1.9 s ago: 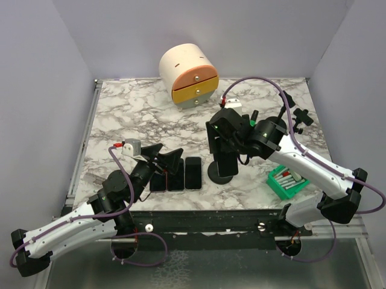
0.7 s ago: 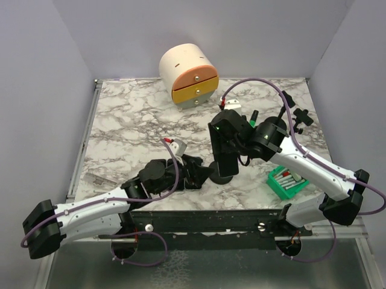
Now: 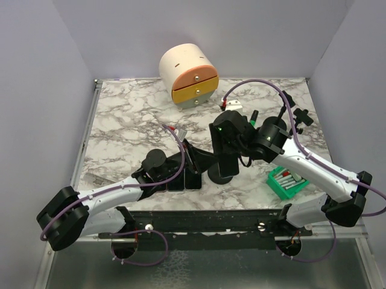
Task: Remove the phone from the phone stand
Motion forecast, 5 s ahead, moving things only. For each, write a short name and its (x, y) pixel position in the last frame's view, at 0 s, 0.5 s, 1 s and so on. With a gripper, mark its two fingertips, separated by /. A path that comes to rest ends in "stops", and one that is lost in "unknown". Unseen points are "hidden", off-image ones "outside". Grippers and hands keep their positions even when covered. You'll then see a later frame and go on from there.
robot's left gripper: (215, 155)/(219, 159) (217, 156)/(218, 157) (214, 155)/(215, 157) (210, 155)/(211, 156) (209, 154)/(210, 155) (210, 154)/(211, 156) (209, 154)/(214, 157) (215, 156)/(219, 159) (216, 157)/(219, 159) (215, 158)/(217, 159) (211, 156)/(212, 157)

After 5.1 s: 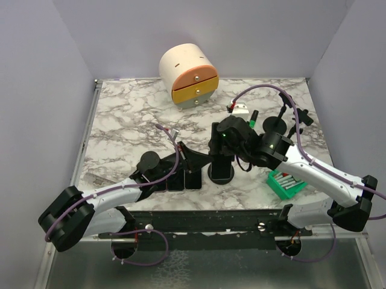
black smartphone: (221, 162) (220, 162) (221, 163) (226, 163) stops
robot's left gripper: (211, 156)/(212, 157) (209, 156)/(210, 156) (210, 156)/(210, 157) (207, 154)/(208, 154) (206, 152)/(210, 155) (215, 158)/(220, 163) (217, 158)/(220, 162) (218, 159)/(219, 160) stops
robot's right gripper: (213, 143)/(232, 142) (213, 143)/(231, 143) (215, 144)/(234, 144) (222, 146)/(240, 146) (220, 145)/(239, 143) (217, 145)/(236, 141) (216, 145)/(235, 141) stops

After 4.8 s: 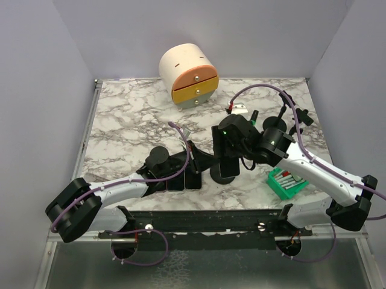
black smartphone: (229, 161) (227, 161) (226, 161) (226, 161) (226, 160) (226, 160) (226, 160) (225, 160) (223, 160) (219, 159) (218, 158)
robot's left gripper: (218, 158)/(219, 159) (217, 158)/(218, 159) (215, 157)/(215, 158) (213, 157)/(214, 157) (213, 156)/(214, 157) (212, 154)/(216, 158) (215, 155)/(220, 159) (216, 155)/(219, 157) (213, 154)/(214, 155) (213, 154)/(213, 155) (210, 154)/(211, 154)
robot's right gripper: (215, 148)/(237, 145) (216, 147)/(235, 144) (215, 146)/(234, 144) (215, 146)/(234, 145) (214, 147)/(232, 146) (215, 147)/(234, 145) (215, 146)/(234, 145) (215, 146)/(234, 145) (213, 145)/(232, 144) (214, 145)/(232, 146) (224, 146)/(224, 146)

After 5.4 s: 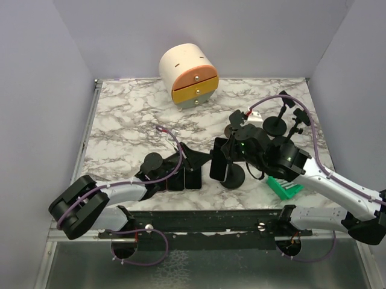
black smartphone: (220, 160) (222, 164) (225, 168) (227, 173) (224, 178) (221, 181) (222, 183) (224, 171) (223, 159) (222, 155) (221, 153)
black phone stand with round base: (230, 170) (231, 173) (232, 173) (233, 172) (229, 171) (224, 173) (222, 178) (220, 179) (218, 169) (218, 166) (218, 166)
robot's left gripper: (212, 155)/(212, 155) (215, 158)/(215, 158) (217, 160)/(217, 160) (212, 158)/(214, 165) (217, 167)/(217, 175) (219, 170)/(219, 172) (219, 171)/(219, 171) (220, 157)/(220, 157) (217, 147)/(217, 147) (214, 142)/(214, 142) (215, 142)/(215, 142)
robot's right gripper: (224, 147)/(229, 147) (222, 152)/(237, 152) (228, 154)/(230, 154) (227, 163)/(229, 161) (221, 168)/(223, 166) (218, 172)/(219, 170) (219, 173)/(221, 169) (224, 158)/(241, 143) (228, 161)/(248, 150) (222, 165)/(242, 154) (216, 166)/(235, 155)

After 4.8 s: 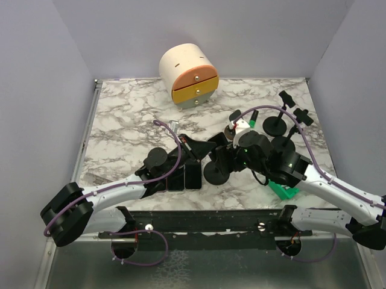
robot's left gripper: (215, 142)/(215, 142) (215, 142)/(215, 142) (214, 142)/(214, 142) (202, 143)/(211, 144) (204, 150)/(213, 152) (208, 153)/(216, 155) (212, 152)/(215, 153) (211, 155)/(213, 156) (207, 155)/(209, 155) stops
robot's right gripper: (216, 163)/(236, 152) (216, 166)/(233, 155) (216, 166)/(231, 156) (217, 166)/(232, 156) (216, 165)/(232, 156) (216, 163)/(231, 155) (215, 163)/(231, 155) (214, 166)/(230, 159) (212, 165)/(228, 159) (212, 167)/(227, 161) (213, 171)/(226, 164)

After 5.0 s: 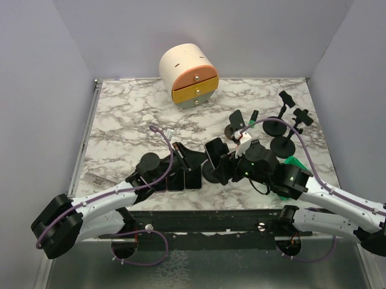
black smartphone: (218, 155) (219, 150) (227, 144) (226, 140) (222, 138) (212, 133) (194, 122) (176, 113) (195, 131) (185, 141) (213, 179)
black phone stand with round base: (215, 165) (215, 165) (215, 166) (215, 165) (215, 165) (214, 162) (209, 156) (204, 148) (210, 137) stops
robot's left gripper: (207, 153)/(209, 154) (208, 152)/(211, 153) (195, 144)/(205, 148) (204, 130)/(214, 139) (213, 136)/(218, 141) (218, 137)/(220, 138) (208, 131)/(208, 131) (173, 113)/(173, 113) (191, 133)/(191, 133) (183, 143)/(183, 143) (209, 178)/(209, 178)
robot's right gripper: (213, 171)/(226, 164) (214, 168)/(227, 159) (221, 163)/(234, 153) (220, 159)/(233, 149) (216, 157)/(229, 148) (212, 154)/(227, 146) (211, 155)/(229, 143) (224, 155)/(240, 140) (222, 158)/(240, 145) (216, 153)/(236, 147) (231, 143)/(253, 142)

